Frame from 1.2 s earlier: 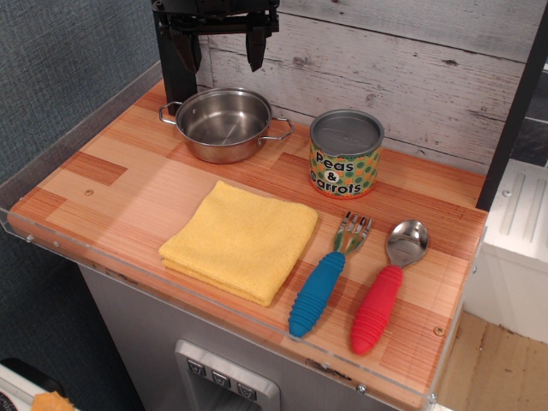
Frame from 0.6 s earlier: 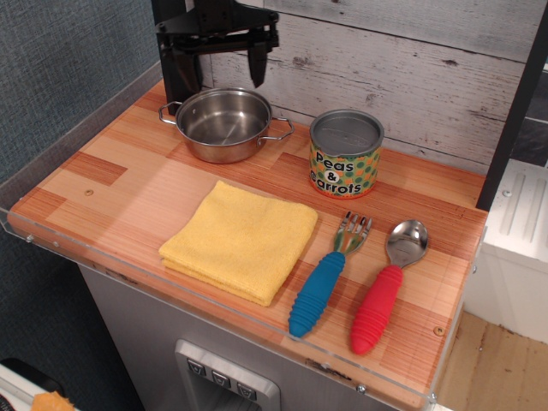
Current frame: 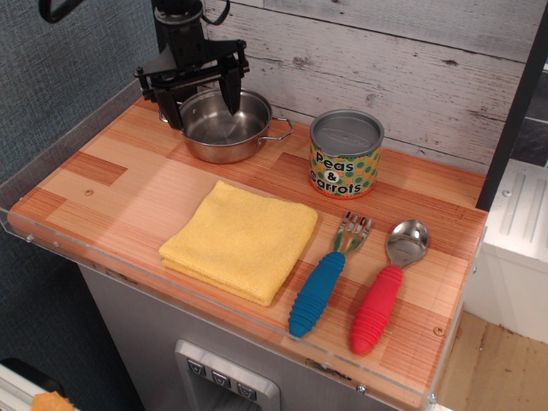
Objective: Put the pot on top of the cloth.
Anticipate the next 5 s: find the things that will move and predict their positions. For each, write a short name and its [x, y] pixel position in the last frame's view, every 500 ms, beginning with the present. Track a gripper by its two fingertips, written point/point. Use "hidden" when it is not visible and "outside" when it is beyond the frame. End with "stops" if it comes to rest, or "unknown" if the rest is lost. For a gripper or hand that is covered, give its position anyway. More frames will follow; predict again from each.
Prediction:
small steel pot: [224, 125] [225, 125] [231, 123] [237, 128] [227, 125] [214, 137] [213, 161] [230, 192] [245, 219] [243, 222] [241, 224]
black robot gripper: [177, 129]/[234, 114] [179, 150]/[233, 137] [188, 157]/[224, 142] [193, 157]/[210, 146] [178, 152]/[191, 143] [160, 161]/[174, 155] [154, 184]/[169, 179] [169, 211]/[185, 208] [181, 237]/[197, 235] [174, 238]/[197, 236] [167, 239]/[197, 236]

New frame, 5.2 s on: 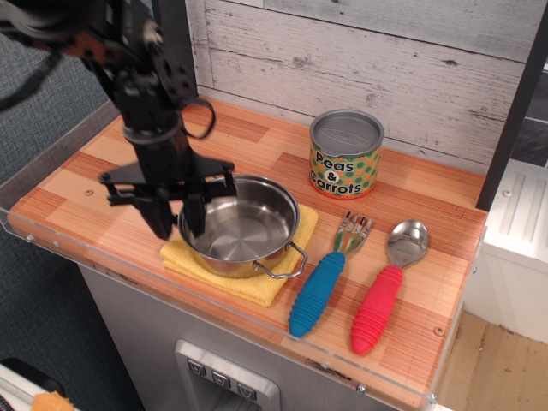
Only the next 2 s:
black robot gripper: [164, 239]/[197, 236] [131, 204]/[200, 195] [146, 152]/[217, 148] [190, 121]/[259, 124] [224, 115]/[292, 122]

